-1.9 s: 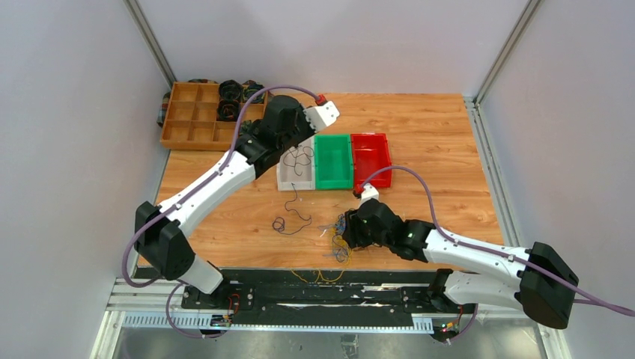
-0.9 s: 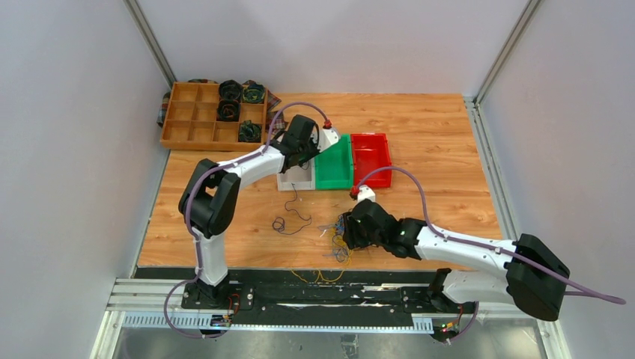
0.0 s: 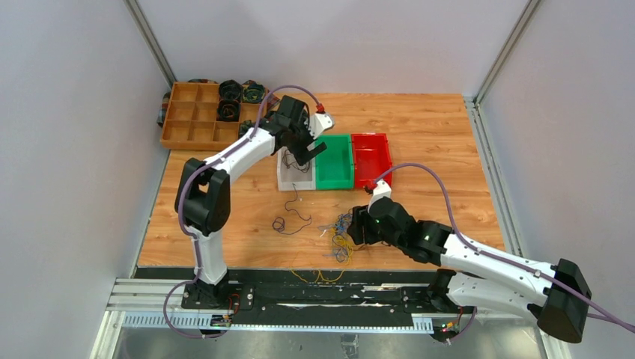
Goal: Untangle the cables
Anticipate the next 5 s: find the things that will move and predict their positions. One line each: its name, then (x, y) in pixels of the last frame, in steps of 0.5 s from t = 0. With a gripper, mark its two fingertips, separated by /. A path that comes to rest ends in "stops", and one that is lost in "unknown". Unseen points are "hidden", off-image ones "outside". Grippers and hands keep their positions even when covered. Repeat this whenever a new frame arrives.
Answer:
dark blue cable: (291, 216) (291, 216) (291, 217) (291, 219) (302, 205) (317, 187) (331, 169) (341, 170) (348, 175) (348, 186) (348, 192)
robot's left gripper: (297, 136)/(310, 158) (292, 128)/(304, 152) (287, 196)/(292, 216) (298, 205)/(300, 222) (298, 217)/(298, 218) (298, 188)/(298, 188) (321, 147)/(321, 147) (342, 143)/(342, 143) (346, 148)/(346, 149) (353, 156)/(353, 156) (352, 165)/(352, 165)
robot's right gripper: (348, 229)/(363, 225) (349, 222)/(365, 217) (346, 214)/(360, 209) (343, 216)/(356, 211) (354, 213)/(365, 210) (358, 209)/(372, 206) (368, 201)/(383, 198) (383, 200)/(398, 199) (388, 202)/(403, 201) (392, 205)/(407, 204) (397, 208)/(412, 207)

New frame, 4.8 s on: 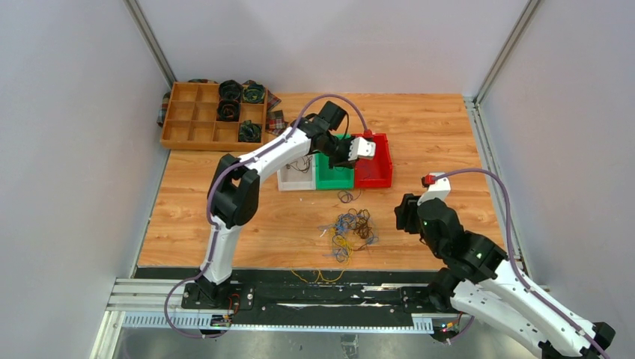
dark blue cable: (348, 193) (348, 188) (352, 169) (348, 162) (342, 167) (337, 170) stops
robot's left gripper: (353, 167)/(353, 167) (349, 150)/(349, 150) (352, 139)/(352, 139) (351, 139)/(351, 139) (349, 142)/(348, 152) (325, 125)/(329, 141) (295, 127)/(309, 141) (257, 113)/(280, 130) (277, 148)/(293, 169) (311, 199)/(315, 223) (323, 216)/(321, 239)
robot's right gripper: (397, 208)/(412, 207) (396, 207)/(411, 207) (374, 191)/(393, 187) (348, 151)/(361, 147) (345, 155)/(345, 155) (339, 156)/(339, 156) (330, 159)/(337, 157) (330, 147)/(344, 142) (337, 161)/(338, 161) (328, 156)/(345, 151) (357, 178)/(376, 175)

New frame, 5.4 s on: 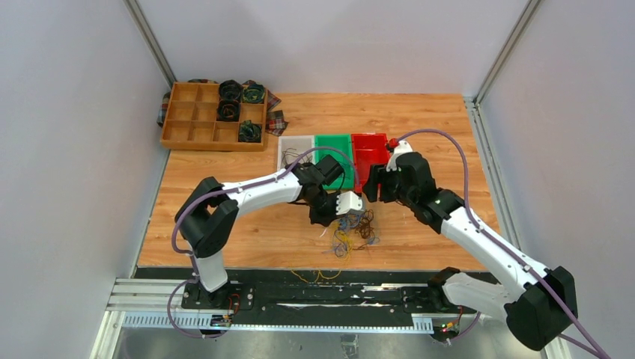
blue cable: (348, 221) (339, 215) (336, 213) (325, 201) (316, 164) (330, 157) (338, 165) stops
blue cable: (342, 239) (332, 235) (327, 235) (326, 233) (325, 231) stops
yellow cable: (334, 253) (326, 249) (320, 249) stops
robot's left gripper: (328, 225)/(328, 226) (323, 201)/(323, 201) (321, 188)/(321, 189) (321, 167)/(321, 167) (316, 140)/(316, 140) (320, 129)/(320, 130) (337, 136)/(337, 136) (334, 128)/(334, 128) (332, 132)/(332, 132) (333, 148)/(333, 148) (332, 158)/(332, 158)
robot's right gripper: (364, 188)/(381, 185) (356, 196)/(375, 187) (330, 207)/(344, 190) (318, 186)/(327, 179) (328, 206)/(334, 201) (337, 217)/(346, 211) (356, 201)/(369, 198) (362, 203)/(375, 200) (363, 204)/(376, 201) (367, 202)/(379, 200) (369, 204)/(381, 201)

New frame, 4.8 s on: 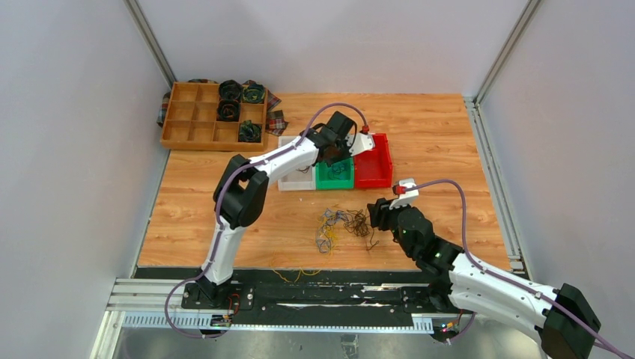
blue cable: (328, 228) (328, 228) (328, 228) (328, 228) (328, 228) (328, 228) (327, 225) (327, 221) (327, 216) (327, 202) (322, 160)
yellow cable: (319, 249) (319, 249) (319, 249) (319, 249) (319, 249) (319, 249) (319, 249) (319, 247) (319, 244) (324, 238) (334, 228)
robot's left gripper: (333, 155)/(333, 156) (330, 149)/(334, 157) (326, 142)/(337, 164) (318, 173)/(328, 194) (325, 209)/(333, 224) (328, 207)/(333, 215) (328, 207)/(328, 207) (333, 188)/(333, 188) (334, 176)/(334, 176) (333, 159)/(333, 160) (317, 115)/(317, 115)
robot's right gripper: (369, 203)/(381, 201) (368, 201)/(381, 198) (370, 200)/(383, 197) (370, 201)/(384, 198) (369, 202)/(382, 199) (369, 202)/(381, 199) (369, 202)/(380, 199) (347, 204)/(364, 195) (326, 194)/(341, 184) (316, 197)/(325, 192) (318, 215)/(327, 211)

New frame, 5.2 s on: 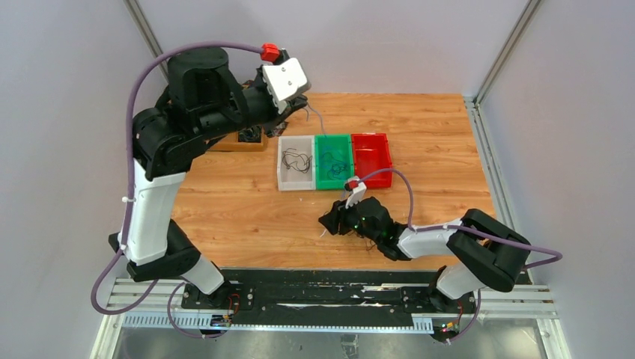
blue cable: (319, 140) (313, 130) (315, 128) (335, 143) (339, 151) (339, 152) (336, 159) (336, 164) stops
robot's left gripper: (307, 101)/(307, 101) (277, 59)/(278, 60) (307, 91)/(307, 92) (331, 111)/(331, 111) (336, 114)/(336, 114) (338, 94)/(338, 95) (338, 129)/(338, 129) (342, 142)/(342, 142) (339, 151)/(339, 151) (335, 140)/(343, 158) (315, 168)/(321, 191)
robot's right gripper: (319, 219)/(327, 215) (327, 228)/(335, 224) (335, 203)/(347, 198) (355, 201)/(369, 198) (363, 202)/(378, 200) (364, 204)/(379, 201) (365, 204)/(380, 201) (369, 204)/(384, 202) (371, 203)/(387, 202) stops

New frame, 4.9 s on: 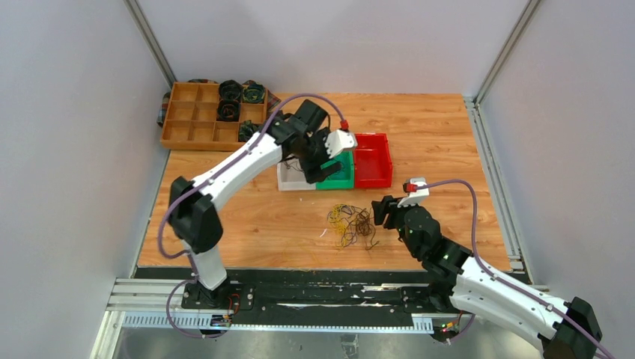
long brown cable: (356, 225) (356, 225) (356, 225) (356, 225) (357, 225) (357, 225) (355, 219) (348, 212) (346, 216) stops
robot's left gripper: (317, 159)/(324, 181) (327, 203)/(333, 221) (323, 220)/(325, 225) (319, 211)/(320, 216) (316, 192)/(321, 213) (315, 189)/(320, 211) (323, 171)/(329, 196) (335, 175)/(336, 198) (340, 190)/(338, 201) (334, 196)/(334, 197) (336, 196)/(329, 221)
robot's right gripper: (374, 200)/(390, 199) (374, 205)/(389, 203) (365, 223)/(378, 220) (370, 212)/(383, 212) (367, 216)/(376, 216) (368, 206)/(370, 206) (353, 182)/(353, 182) (342, 186)/(342, 186) (336, 193)/(336, 193) stops

